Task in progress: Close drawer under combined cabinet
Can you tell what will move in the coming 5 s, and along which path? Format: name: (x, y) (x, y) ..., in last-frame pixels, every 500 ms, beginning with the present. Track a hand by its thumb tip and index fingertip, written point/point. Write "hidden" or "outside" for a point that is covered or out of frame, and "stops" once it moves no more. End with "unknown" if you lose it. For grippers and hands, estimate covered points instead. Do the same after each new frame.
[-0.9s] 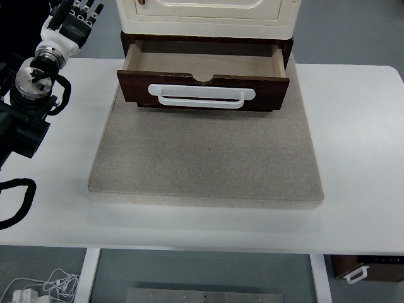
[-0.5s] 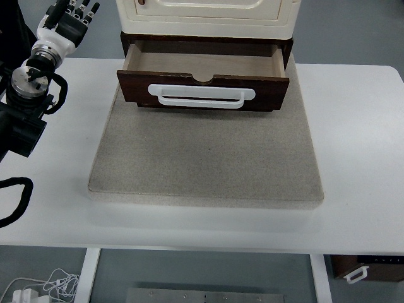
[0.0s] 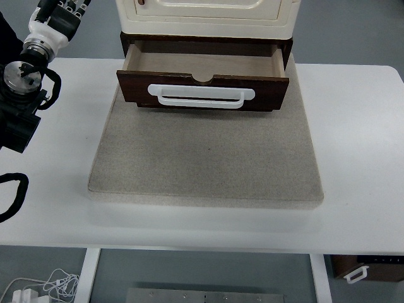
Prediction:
black and white robot hand: (56, 0)/(67, 0) outside outside outside outside (270, 118)/(323, 35) (238, 197)/(282, 145) (227, 188)/(257, 146) (218, 168)/(242, 129) (210, 147)/(230, 112) (203, 131)/(220, 98)

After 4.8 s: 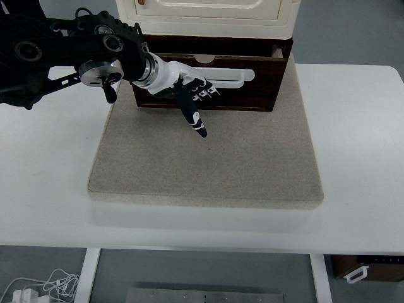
black and white robot hand: (205, 136)/(223, 102) (200, 125)/(216, 93) (194, 114)/(208, 83) (210, 117)/(234, 81) outside outside outside outside outside (41, 0)/(57, 0) (60, 0)/(77, 0)

